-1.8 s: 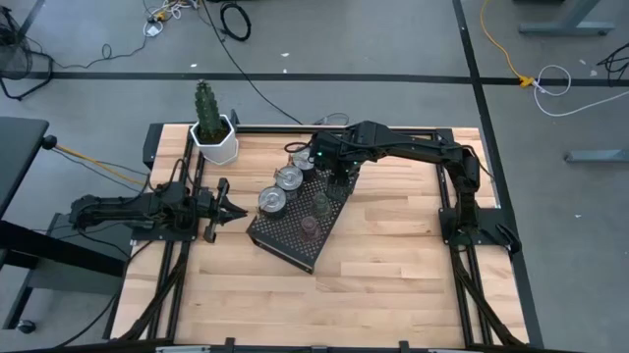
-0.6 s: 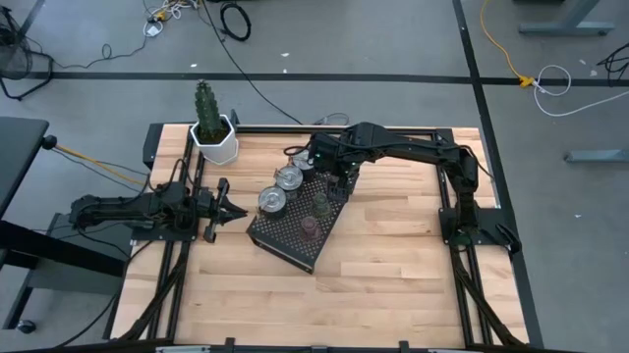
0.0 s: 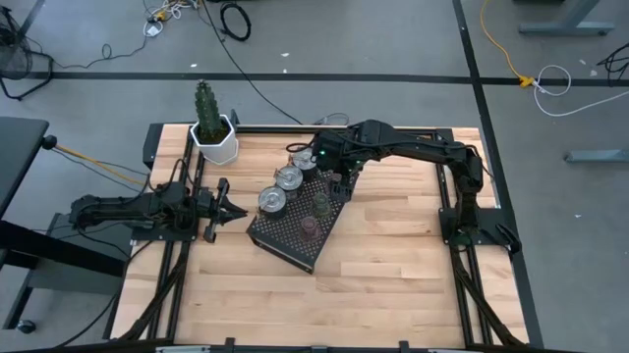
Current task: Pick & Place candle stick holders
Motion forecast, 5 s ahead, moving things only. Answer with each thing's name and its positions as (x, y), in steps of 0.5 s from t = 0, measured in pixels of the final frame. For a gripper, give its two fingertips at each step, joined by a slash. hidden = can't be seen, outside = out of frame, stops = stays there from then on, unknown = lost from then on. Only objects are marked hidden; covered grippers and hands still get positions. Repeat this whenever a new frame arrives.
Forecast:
robot's right gripper: (333, 187)/(337, 166) (340, 181)/(345, 159) (344, 166)/(351, 146) (344, 151)/(349, 141) (348, 156)/(350, 152) (351, 161)/(351, 161) (346, 171)/(346, 171) (341, 175)/(341, 175) (338, 179)/(338, 179) (341, 174)/(341, 174) (345, 172)/(345, 172)

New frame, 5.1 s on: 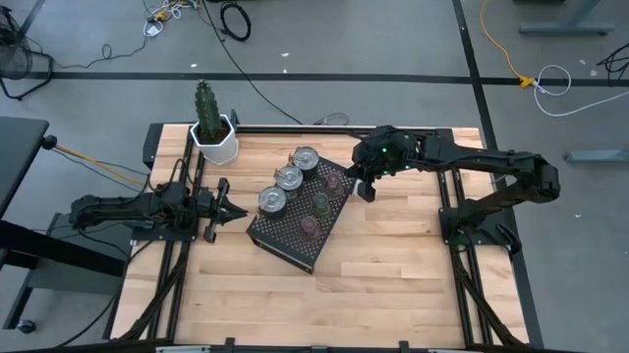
robot's right gripper: (344, 174)/(344, 174) (349, 192)/(349, 192) (366, 203)/(366, 203) (378, 204)/(378, 204) (383, 208)/(383, 207) (388, 208)/(388, 207) (392, 205)/(392, 204) stops

